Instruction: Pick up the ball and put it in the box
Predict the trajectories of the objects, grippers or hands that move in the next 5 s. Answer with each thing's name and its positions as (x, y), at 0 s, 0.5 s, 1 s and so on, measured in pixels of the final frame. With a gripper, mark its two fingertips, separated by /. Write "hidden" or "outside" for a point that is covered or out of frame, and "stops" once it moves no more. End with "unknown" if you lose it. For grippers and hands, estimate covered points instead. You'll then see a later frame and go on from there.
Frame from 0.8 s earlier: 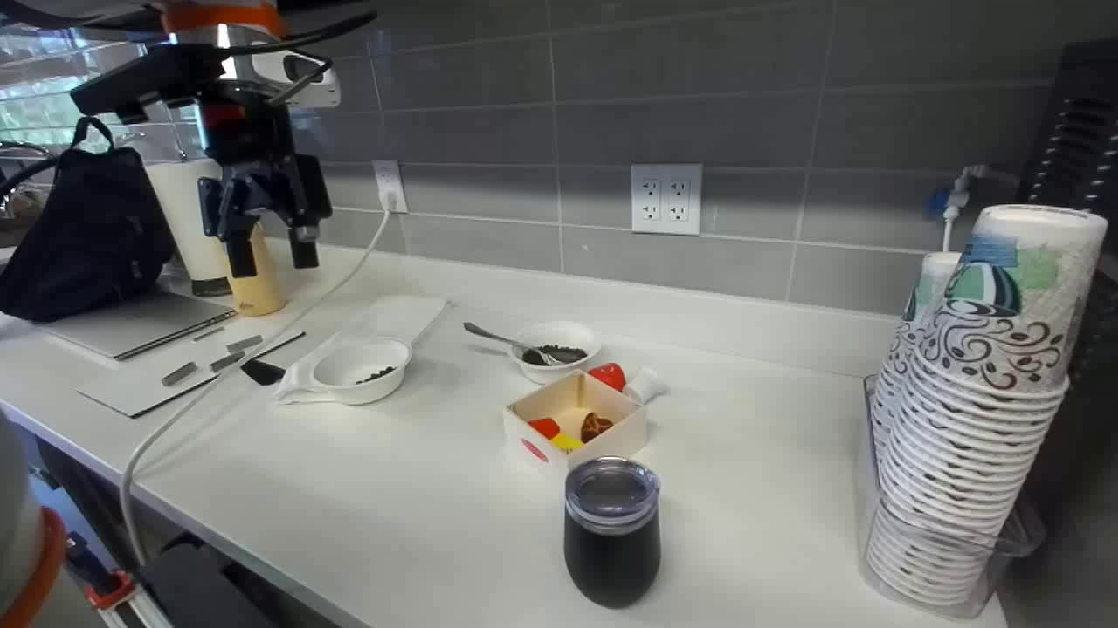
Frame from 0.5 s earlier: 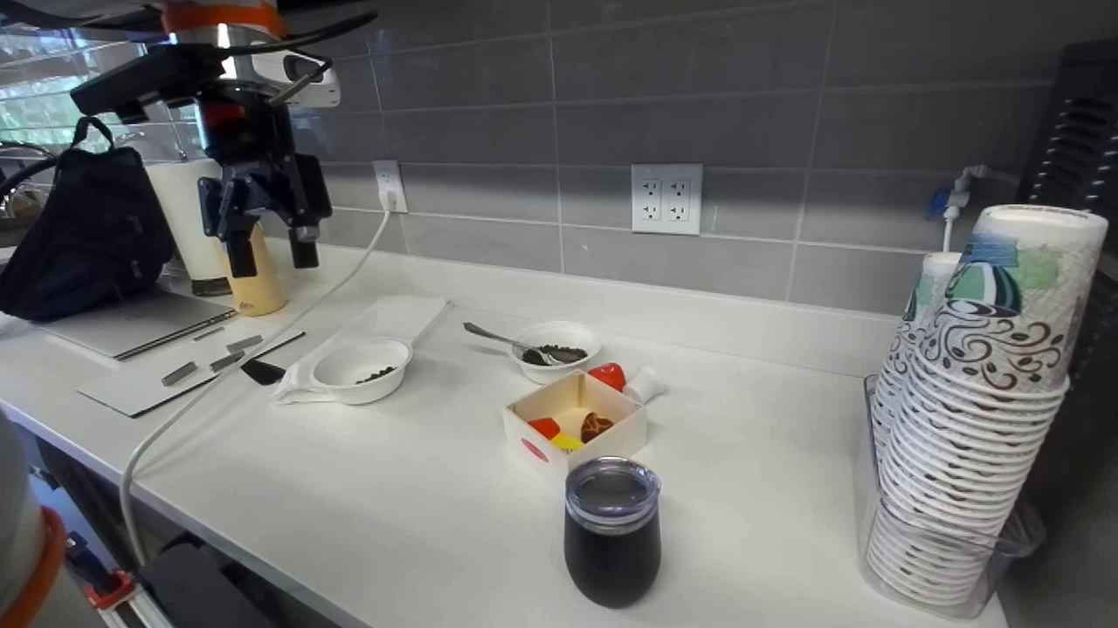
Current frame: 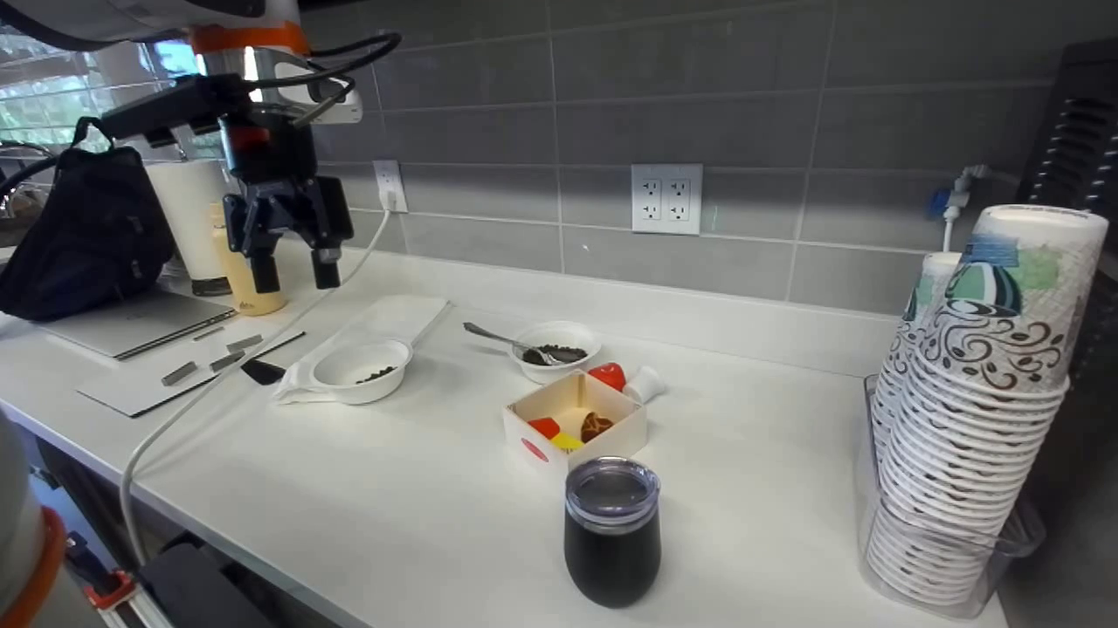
small white cup: (645, 386) (645, 386) (645, 386) (645, 386) (645, 386) (645, 386) (645, 386) (643, 387) (642, 386) (656, 382) (677, 380)
gripper: (330, 287)/(273, 292) (398, 342)/(344, 334) (536, 339)/(480, 321) (588, 363)/(534, 345) (610, 352)/(558, 337) (630, 365)/(579, 350) (641, 377)/(591, 361) (644, 390)/(594, 374) (652, 386)/(603, 371) (650, 380)/(617, 370) (636, 364)/(632, 363)

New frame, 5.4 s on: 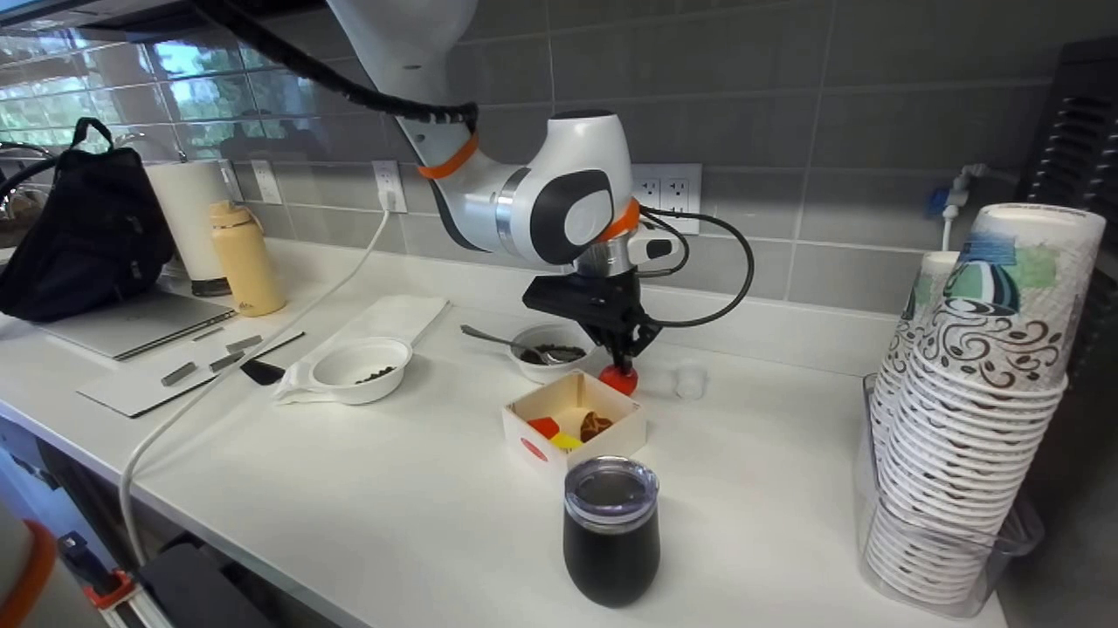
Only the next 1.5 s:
red ball: (618, 380) (596, 388) (573, 397) (556, 403)
small white cup: (690, 382) (681, 380) (673, 378) (666, 377)
gripper: (625, 369)/(623, 368) (619, 353)/(616, 353) (583, 367)/(580, 366) (567, 377)/(552, 370)

